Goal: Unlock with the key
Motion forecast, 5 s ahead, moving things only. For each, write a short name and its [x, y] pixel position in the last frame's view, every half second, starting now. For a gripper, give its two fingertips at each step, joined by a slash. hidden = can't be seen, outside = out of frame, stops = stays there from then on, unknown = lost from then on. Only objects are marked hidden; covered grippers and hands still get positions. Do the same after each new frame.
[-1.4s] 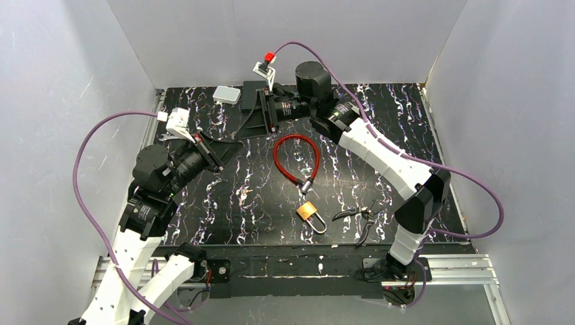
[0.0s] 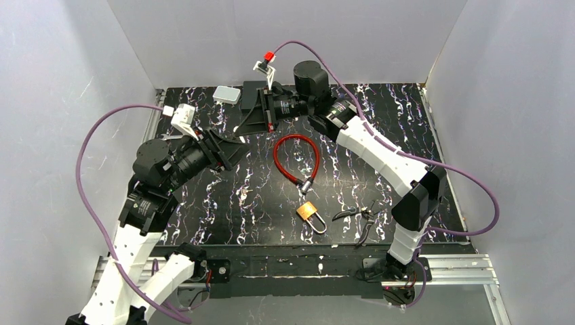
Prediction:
small silver key: [239, 135] [242, 126] [246, 116] [250, 106] [251, 106] [248, 120] [250, 145] [253, 143] [252, 142] stops
robot's left gripper: [239, 141]/[249, 145] [218, 133]/[232, 137] [230, 123]/[238, 120] [237, 112]/[241, 112] [244, 112]/[244, 112] [234, 131]/[234, 131] [245, 146]/[245, 146] [247, 142]/[247, 142] [243, 143]/[243, 143] stops
robot's right gripper: [236, 132]/[236, 132] [246, 107]/[247, 107] [249, 97]/[249, 97] [252, 102]/[252, 102] [253, 102]/[253, 103] [273, 106]/[276, 108] [252, 124]/[249, 124] [251, 131]/[249, 131] stops

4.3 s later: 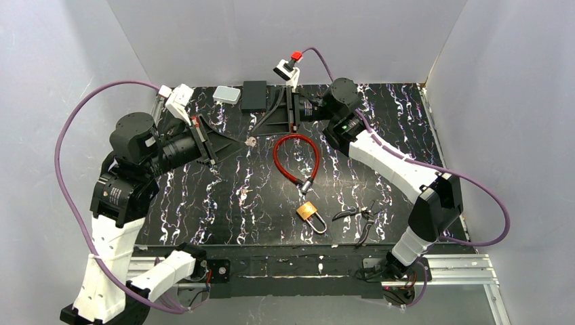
small silver key: [251, 142] [250, 141] [249, 137] [249, 137] [251, 136] [293, 119] [320, 115] [329, 123] [334, 130] stops
robot's left gripper: [243, 142]/[243, 142] [243, 143]/[243, 143] [243, 137]/[243, 137] [245, 137]/[245, 137] [230, 136]/[249, 140] [236, 142]/[252, 158] [291, 167]/[293, 193] [310, 198]/[297, 222] [323, 200]/[309, 218] [317, 204]/[305, 219] [318, 209]/[310, 220]
robot's right gripper: [252, 132]/[250, 132] [253, 132]/[251, 132] [253, 134]/[250, 134] [251, 135]/[251, 135] [254, 127]/[254, 127] [305, 108]/[305, 108] [330, 115]/[330, 115] [336, 124]/[336, 124] [342, 131]/[342, 131] stops

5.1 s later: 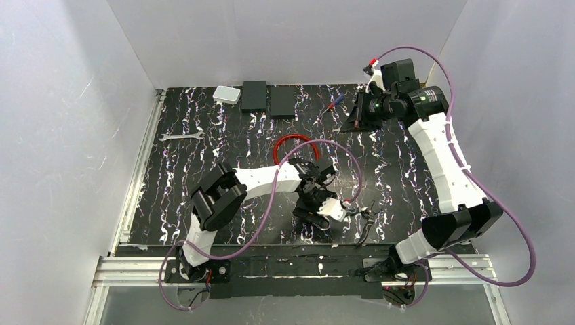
small silver key: [338, 130] [336, 130] [334, 119] [328, 112] [312, 105] [295, 98] [284, 100] [275, 105] [266, 109] [264, 110] [268, 113]
brass padlock: [314, 216] [315, 216] [300, 203] [285, 183] [259, 165] [233, 148] [233, 134] [241, 121] [249, 109] stops
robot's left gripper: [318, 208]/[310, 220] [315, 208]/[309, 220] [292, 199]/[294, 212] [275, 178]/[285, 187] [240, 155]/[254, 152] [226, 148]/[233, 135] [237, 143]/[235, 128] [246, 126]/[239, 111] [255, 113]/[248, 98] stops
robot's right gripper: [342, 129]/[342, 129] [341, 128]/[341, 128] [338, 116]/[338, 116] [334, 110]/[334, 110] [320, 93]/[320, 93] [297, 97]/[297, 97] [284, 97]/[284, 97] [281, 103]/[281, 103] [270, 109]/[270, 109] [269, 109]/[269, 109] [267, 116]/[267, 116]

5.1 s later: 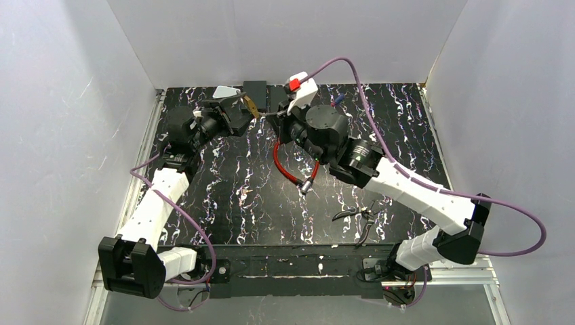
small silver key: [269, 114] [267, 114] [263, 113] [264, 113] [264, 111] [263, 110] [261, 108] [257, 106] stops
robot's right gripper: [268, 115]/[268, 115] [263, 114]/[263, 114] [261, 114]/[261, 114] [262, 113]/[262, 113] [262, 112]/[262, 112] [263, 110]/[263, 110] [260, 107]/[260, 107] [258, 105]/[259, 105] [256, 107]/[257, 107] [258, 111]/[258, 111] [256, 113]/[256, 113]

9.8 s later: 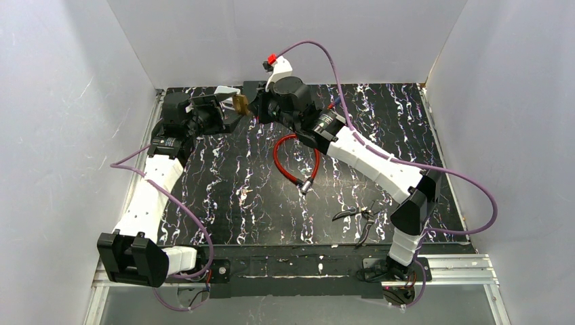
robot's right gripper: [249, 106]/[249, 106] [249, 105]/[249, 105] [249, 104]/[249, 104] [249, 102]/[249, 102] [248, 101]/[248, 101] [247, 100]/[247, 100] [246, 100]/[246, 100] [244, 99]/[244, 99] [242, 100]/[242, 100] [241, 100]/[241, 100] [232, 109]/[239, 115]

